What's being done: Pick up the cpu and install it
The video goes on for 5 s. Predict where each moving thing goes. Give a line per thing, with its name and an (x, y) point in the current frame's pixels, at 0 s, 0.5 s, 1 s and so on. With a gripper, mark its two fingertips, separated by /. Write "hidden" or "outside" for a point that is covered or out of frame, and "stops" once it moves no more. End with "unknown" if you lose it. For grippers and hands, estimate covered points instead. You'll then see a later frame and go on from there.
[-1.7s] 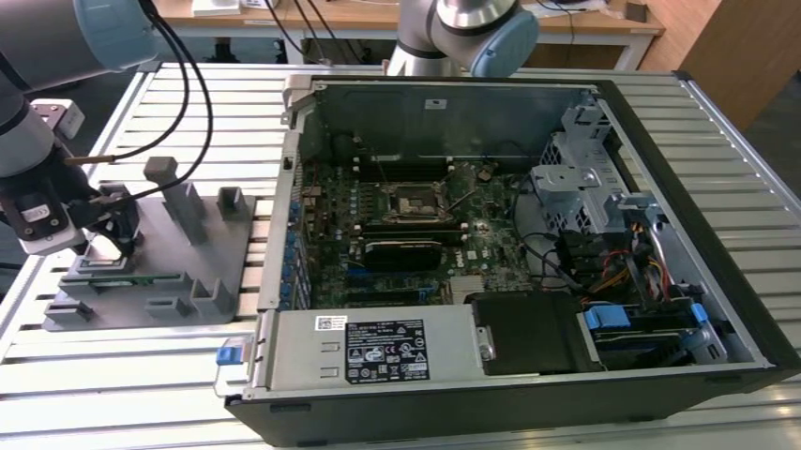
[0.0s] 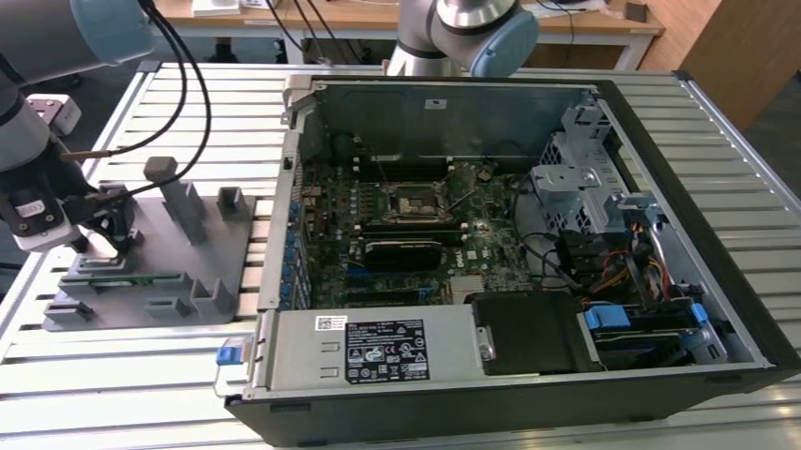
square silver CPU chip: (101, 245) (101, 243) (99, 241) (98, 239) (97, 238) (96, 237) (96, 236) stops

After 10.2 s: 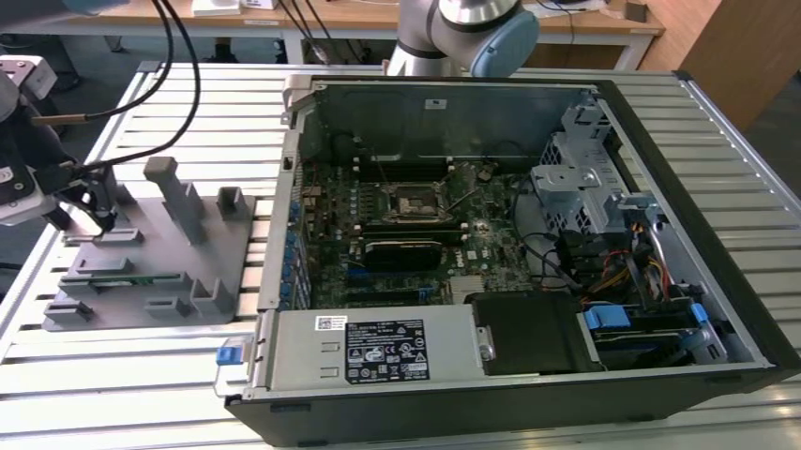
square silver CPU chip: (83, 221) (80, 219) (78, 216) (76, 214) (74, 211) (72, 210) (70, 208) (67, 206) (65, 204) stops
gripper: (111, 231)/(74, 231) (109, 228)/(71, 228) (107, 225)/(69, 226) (105, 223)/(67, 223) (103, 220)/(64, 220) (101, 218)/(62, 218) (99, 215)/(60, 215) (98, 213)/(58, 213) (96, 211)/(56, 211) stops

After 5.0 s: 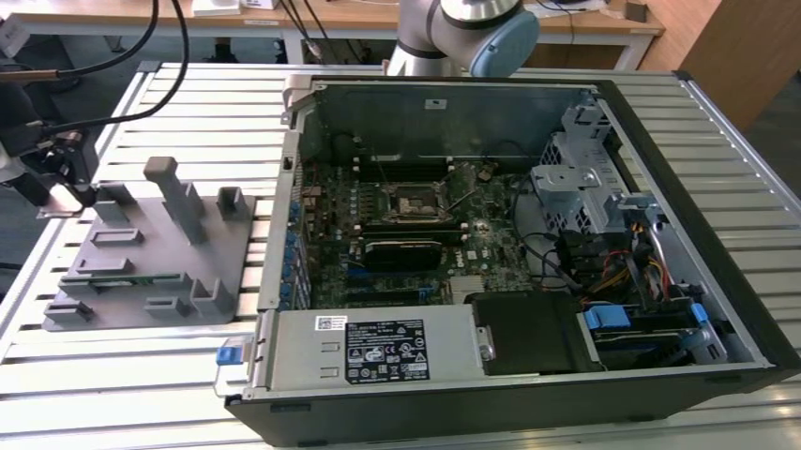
square silver CPU chip: (63, 200) (61, 198) (59, 197) (58, 195) (56, 194) (55, 192) (53, 190) (50, 187) (46, 183) (43, 180) (41, 178)
gripper: (93, 207)/(54, 207) (92, 206)/(52, 206) (91, 204)/(51, 204) (90, 203)/(49, 202) (88, 201)/(48, 201) (87, 199)/(46, 199) (86, 197)/(45, 197) (83, 194)/(42, 194) (80, 190)/(38, 190) (78, 188)/(36, 187) (76, 185)/(34, 185)

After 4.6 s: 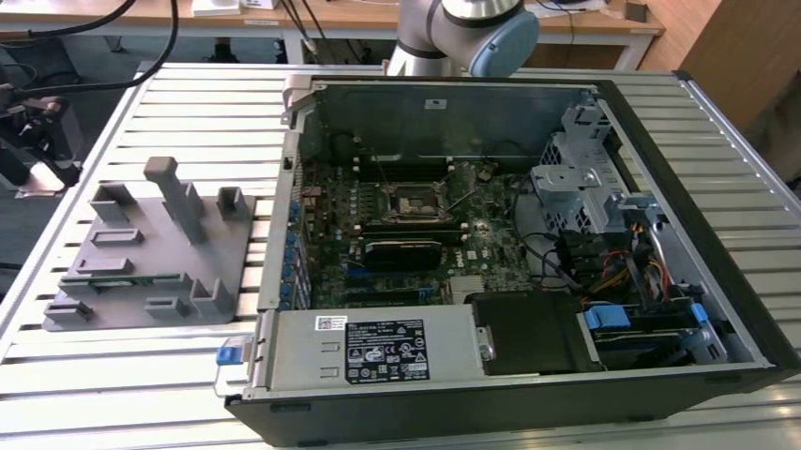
square silver CPU chip: (43, 179) (41, 177) (39, 175) (36, 172) (32, 168) (25, 160) (16, 149) (12, 143) (8, 137) (4, 131) (0, 125)
gripper: (78, 187)/(35, 187) (76, 185)/(33, 185) (74, 183)/(32, 183) (72, 180)/(29, 180) (69, 176)/(25, 176) (65, 171)/(20, 170) (55, 158)/(9, 158) (50, 153)/(4, 152) (46, 147)/outside (41, 140)/outside (35, 133)/outside

